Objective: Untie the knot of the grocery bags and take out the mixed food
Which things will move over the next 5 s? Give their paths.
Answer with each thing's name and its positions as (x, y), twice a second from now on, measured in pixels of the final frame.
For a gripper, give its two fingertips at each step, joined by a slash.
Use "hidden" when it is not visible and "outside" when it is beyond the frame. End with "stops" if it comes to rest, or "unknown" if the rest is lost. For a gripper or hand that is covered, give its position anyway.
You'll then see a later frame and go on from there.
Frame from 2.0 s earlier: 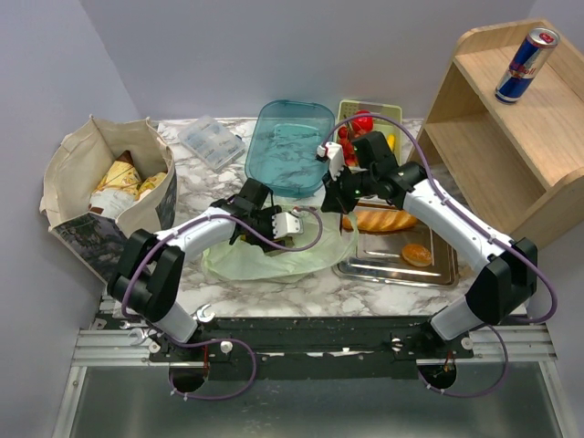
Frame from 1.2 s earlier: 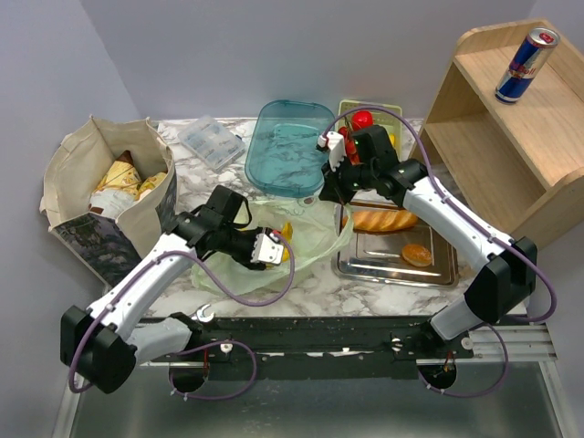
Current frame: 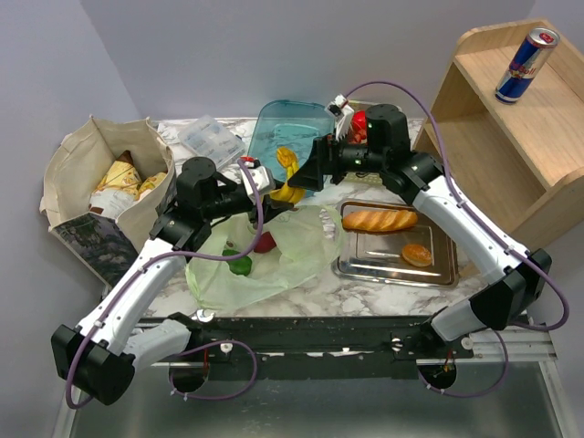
yellow banana bunch: (288, 178) (286, 177) (345, 115) hidden (372, 137) (374, 134) stops
purple sweet potato: (265, 242) (265, 242) (265, 242) (265, 242) (265, 242) hidden hidden hidden hidden (280, 201) (278, 170)
robot's left gripper: (288, 187)/(293, 203) (285, 183)/(293, 206) (255, 181)/(272, 210) (253, 188)/(269, 217) (253, 205)/(265, 234) (268, 240)/(269, 256) (266, 234)/(265, 258) (268, 240)/(267, 251) (259, 239)/(258, 256) (280, 216)/(284, 235) (279, 169)/(285, 180)
robot's right gripper: (288, 182)/(304, 171) (283, 178)/(291, 173) (347, 118)/(361, 115) (367, 119)/(381, 116) (359, 124)/(388, 115) (319, 160)/(339, 143) (317, 221)/(327, 210) (322, 217)/(322, 217) (325, 211)/(326, 211) (314, 202)/(329, 187) (313, 179)/(329, 164)

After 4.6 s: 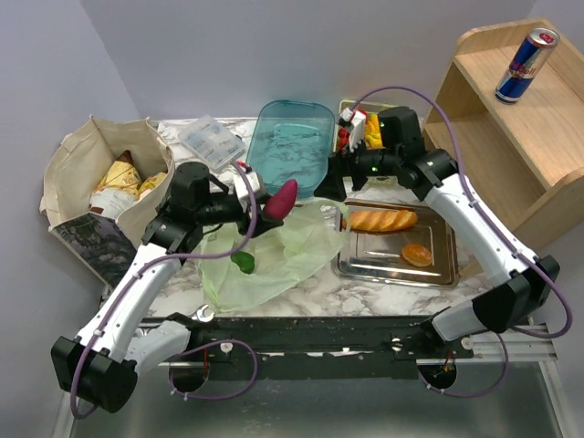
purple sweet potato: (280, 201) (277, 162) (274, 135) (274, 152) (273, 170) (271, 161) stops
light green plastic bag: (270, 254) (269, 253) (268, 253) (268, 253) (268, 253) (272, 253) (279, 258) (285, 262) (279, 261) (276, 259) (274, 258)
robot's left gripper: (278, 203)/(284, 221) (282, 167)/(287, 177) (269, 140)/(281, 145) (267, 143)/(279, 147) (258, 146)/(282, 157) (236, 180)/(256, 206) (248, 262)/(248, 275) (248, 264)/(247, 282) (296, 269)/(293, 284) (253, 241)/(254, 269) (250, 247)/(248, 268)
robot's right gripper: (314, 192)/(331, 175) (309, 176)/(324, 163) (308, 174)/(324, 163) (314, 189)/(334, 172) (302, 225)/(315, 201) (309, 231)/(311, 228) (306, 211)/(307, 210) (309, 236)/(309, 236) (303, 229)/(303, 229) (310, 231)/(310, 231) (309, 233)/(309, 233)

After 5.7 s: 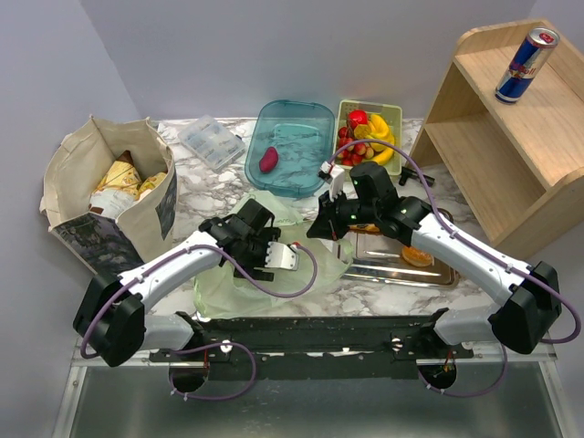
green bell pepper: hidden hidden hidden hidden (279, 196) (292, 143) (295, 131) (296, 123) stops
light green plastic bag: (270, 257) (270, 257) (265, 257) (265, 255) (263, 260) (267, 259) (270, 257) (274, 240) (288, 230) (286, 230) (266, 193)
robot's left gripper: (259, 243)/(253, 272) (255, 240)/(249, 272) (243, 248)/(229, 277) (246, 245)/(235, 267) (291, 223)/(285, 253) (288, 132)/(301, 149) (282, 134)/(301, 152) (203, 127)/(231, 153) (258, 190)/(265, 225) (295, 197)/(287, 235) (259, 125)/(259, 126)
robot's right gripper: (308, 233)/(308, 233) (308, 234)/(308, 234) (309, 235)/(309, 235) (309, 236)/(309, 235) (310, 237)/(310, 237) (321, 247)/(321, 246) (324, 239)/(324, 239) (313, 203)/(313, 202) (319, 213)/(319, 213) (320, 228)/(320, 228) (313, 209)/(327, 173)

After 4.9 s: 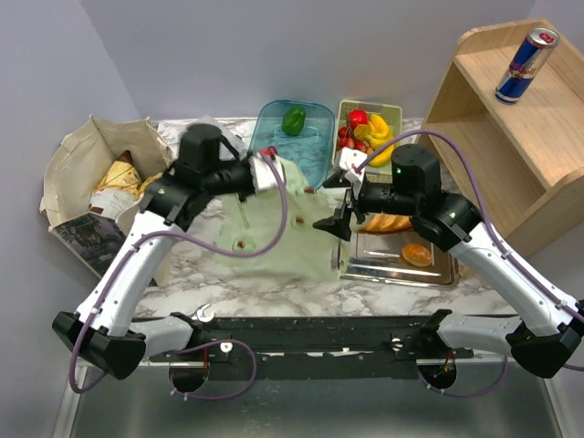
light green plastic bag: (281, 224) (203, 62) (177, 100) (182, 119) (182, 119) (184, 123) (186, 127) stops
beige canvas tote bag: (111, 199) (111, 199) (111, 199) (111, 199) (117, 202) (137, 210) (161, 221) stops
brown and white chip bag: (116, 189) (116, 189) (116, 189) (116, 189) (126, 189) (150, 200) (173, 218) (173, 222) (173, 220) (169, 214) (165, 210)
robot's left gripper: (279, 174)/(279, 175) (134, 6)/(135, 6) (90, 65)/(129, 75) (107, 108)/(154, 122) (156, 183)/(170, 186) (195, 245)/(196, 246) (192, 220)/(209, 261) (157, 183)/(185, 207) (169, 214)/(183, 234) (172, 213)/(173, 214) (167, 189)/(168, 190)
robot's right gripper: (313, 222)/(323, 185) (318, 182)/(339, 151) (315, 186)/(336, 157) (313, 192)/(333, 164) (309, 195)/(328, 169) (310, 198)/(328, 172) (306, 201)/(323, 176) stops

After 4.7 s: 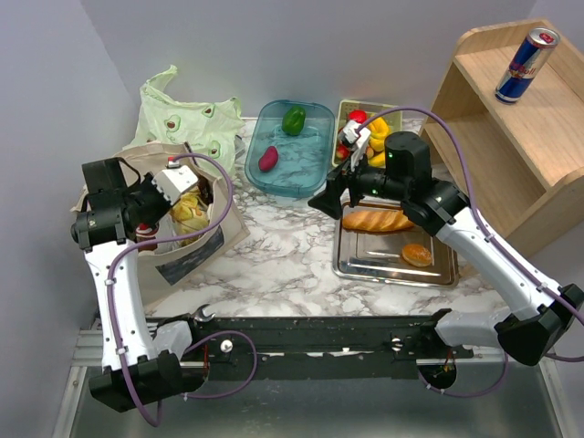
brown and white chip bag: (168, 213) (162, 208) (161, 224) (164, 227) (164, 227) (165, 225) (165, 172) (209, 152) (251, 180) (251, 171) (258, 195)
robot's left gripper: (168, 201)/(168, 201) (162, 176)/(163, 176) (148, 144)/(150, 145) (150, 198)/(168, 232) (158, 217)/(169, 252) (167, 232)/(167, 234) (123, 150)/(124, 151) (164, 139)/(166, 140) (219, 160)/(219, 161) (231, 166)/(232, 167) (216, 159)/(235, 207)
robot's right gripper: (309, 201)/(327, 176) (307, 203)/(324, 177) (281, 188)/(292, 160) (280, 195)/(291, 167) (283, 197)/(294, 169) (284, 198)/(295, 170) (283, 196)/(294, 167) (284, 192)/(295, 152) (249, 214)/(253, 165) (246, 197)/(251, 170) (263, 199)/(263, 197)

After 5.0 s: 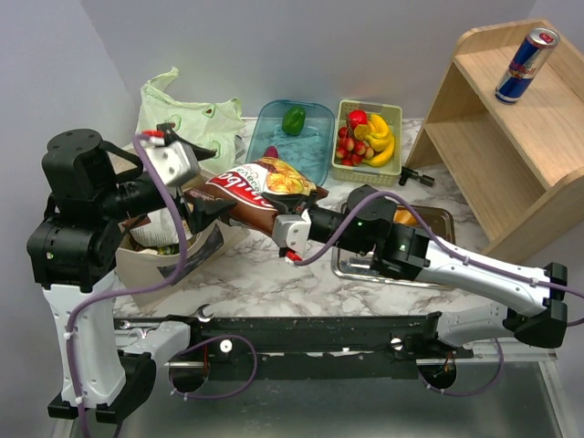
brown and white chip bag: (257, 193) (263, 218) (268, 232) (270, 227) (274, 215) (299, 198) (376, 152) (408, 139) (440, 127) (452, 123) (463, 126)
robot's left gripper: (216, 155)/(237, 201) (233, 204)/(233, 253) (241, 232)/(241, 244) (245, 227)/(245, 229) (251, 217)/(252, 220) (222, 166)/(244, 199) (230, 155)/(252, 184) (239, 147)/(259, 175) (238, 150)/(258, 179) stops
robot's right gripper: (260, 198)/(261, 196) (272, 228)/(272, 225) (274, 240)/(274, 235) (273, 254)/(272, 206) (265, 232)/(265, 211) (302, 197)/(303, 192) (357, 156)/(359, 152) (405, 117)/(407, 114) (431, 126)/(432, 123) (428, 126)/(429, 123) (440, 142)/(445, 119)

